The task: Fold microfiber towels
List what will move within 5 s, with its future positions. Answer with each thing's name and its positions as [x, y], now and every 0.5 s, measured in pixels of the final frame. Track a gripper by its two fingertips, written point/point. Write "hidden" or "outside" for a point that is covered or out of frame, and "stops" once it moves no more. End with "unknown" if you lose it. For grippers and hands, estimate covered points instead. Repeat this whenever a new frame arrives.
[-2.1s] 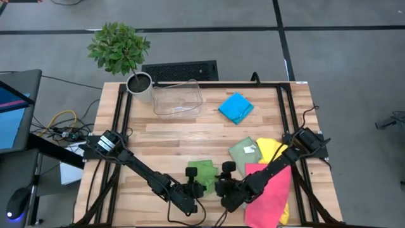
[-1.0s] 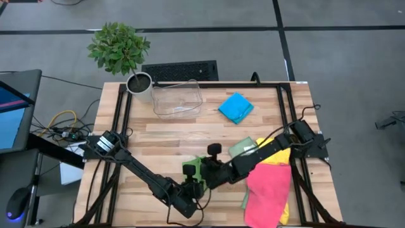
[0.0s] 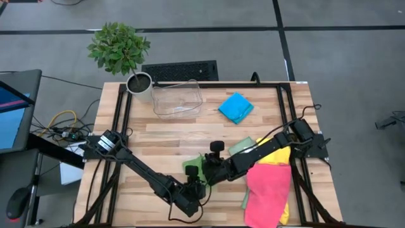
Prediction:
robot's left gripper: [205, 182]/[205, 188] [198, 182]/[199, 189] [194, 189]/[194, 194] [191, 188]/[191, 190] [194, 173]/[194, 174] [192, 172]/[192, 173] [194, 173]/[195, 174] [195, 177]/[195, 178] [194, 166]/[196, 173] [186, 171]/[190, 178] [188, 180]/[193, 185]
robot's right gripper: [205, 158]/[205, 155] [211, 163]/[212, 156] [203, 181]/[205, 174] [202, 189]/[204, 184] [202, 174]/[204, 169] [204, 168]/[206, 163] [204, 176]/[206, 170] [203, 184]/[204, 179] [218, 183]/[223, 173] [214, 177]/[220, 169] [209, 177]/[215, 170]

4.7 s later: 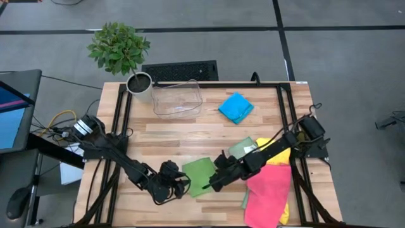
bright green microfiber towel: [201, 177] [201, 177] [200, 177] [200, 176] [199, 174] [201, 169] [205, 154] [216, 126] [223, 115] [229, 110] [234, 104]
robot's left gripper: [186, 175]/[190, 181] [188, 182]/[193, 186] [181, 185]/[187, 187] [185, 180]/[191, 181] [188, 176]/[192, 177] [192, 166]/[193, 167] [199, 150]/[199, 150] [210, 119]/[210, 119] [224, 103]/[224, 103] [229, 94]/[229, 94] [227, 95]/[227, 95]
robot's right gripper: [210, 179]/[217, 171] [209, 177]/[215, 169] [208, 176]/[214, 169] [206, 176]/[212, 168] [205, 173]/[211, 166] [208, 170]/[209, 170] [212, 158]/[212, 157] [221, 130]/[222, 130] [231, 118]/[232, 117] [240, 106]/[241, 106] [238, 110]/[239, 109]

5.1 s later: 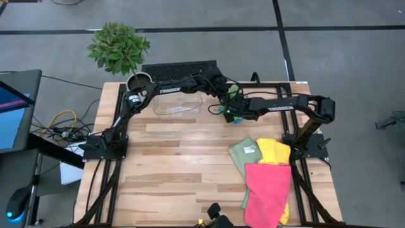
robot's left gripper: [227, 94]/[227, 94] [227, 97]/[227, 97] [225, 92]/[228, 95] [223, 90]/[226, 95] [215, 140]/[214, 147] [238, 167]/[238, 176] [250, 166]/[250, 174] [246, 171]/[245, 178] [245, 172]/[244, 179] [245, 173]/[244, 180] [249, 172]/[247, 179]
robot's right gripper: [239, 108]/[240, 108] [241, 110]/[242, 109] [240, 110]/[247, 108] [247, 110]/[255, 106] [252, 148]/[259, 143] [266, 177]/[273, 172] [271, 179]/[278, 174] [271, 167]/[277, 160] [272, 169]/[275, 162] [270, 172]/[271, 171] [270, 178]/[271, 178]

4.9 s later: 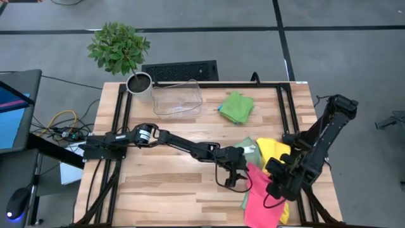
pink microfiber towel: [265, 196] [265, 196] [264, 197] [264, 197] [263, 197] [261, 197] [242, 197] [231, 197] [229, 198] stops
robot's left gripper: [248, 172]/[247, 179] [252, 160]/[250, 169] [252, 160]/[249, 170] [253, 162]/[250, 171] [252, 165]/[249, 173] [246, 169]/[246, 171] [219, 182]/[219, 182] [199, 196]/[199, 196] stops
robot's right gripper: [269, 178]/[270, 177] [271, 179]/[271, 178] [270, 178]/[270, 178] [265, 178]/[266, 177] [262, 176]/[262, 175] [259, 174]/[259, 173] [254, 171]/[256, 168] [231, 170]/[233, 161] [232, 169]/[232, 161] [234, 173]/[233, 166] [230, 169]/[230, 161]

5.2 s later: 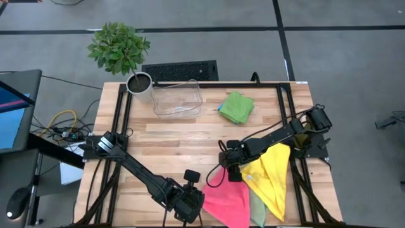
pink microfiber towel: [228, 198] [228, 197] [226, 196] [207, 171] [194, 134] [189, 120] [190, 132] [191, 148] [193, 164] stops
robot's left gripper: [197, 194]/[197, 194] [197, 194]/[197, 194] [196, 192]/[196, 192] [180, 164]/[180, 164] [163, 125]/[163, 125] [152, 108]/[152, 108] [155, 86]/[155, 86] [161, 128]/[161, 128] [164, 169]/[164, 169] [163, 158]/[163, 158] [166, 153]/[166, 153]
robot's right gripper: [227, 169]/[227, 161] [225, 169]/[225, 162] [229, 164]/[229, 163] [224, 148]/[224, 148] [222, 117]/[222, 117] [219, 114]/[219, 114] [222, 93]/[222, 93] [224, 134]/[224, 134] [223, 174]/[223, 174] [219, 159]/[220, 158] [223, 154]/[223, 153]

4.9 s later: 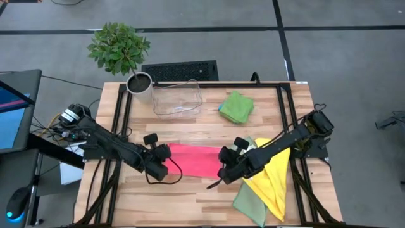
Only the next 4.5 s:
robot's left gripper: [165, 152]/[165, 152] [165, 154]/[165, 154] [168, 155]/[168, 155] [169, 154]/[169, 154] [170, 152]/[170, 152] [170, 150]/[170, 154] [170, 149]/[173, 156] [171, 162]/[171, 162] [167, 166]/[167, 166] [165, 170]/[165, 170]
robot's right gripper: [223, 153]/[224, 153] [220, 155]/[220, 154] [221, 156]/[221, 155] [222, 157]/[222, 156] [221, 154]/[222, 153] [220, 153]/[222, 150] [215, 157]/[217, 153] [210, 172]/[212, 168] [210, 175]/[212, 171] [211, 175]/[213, 172]

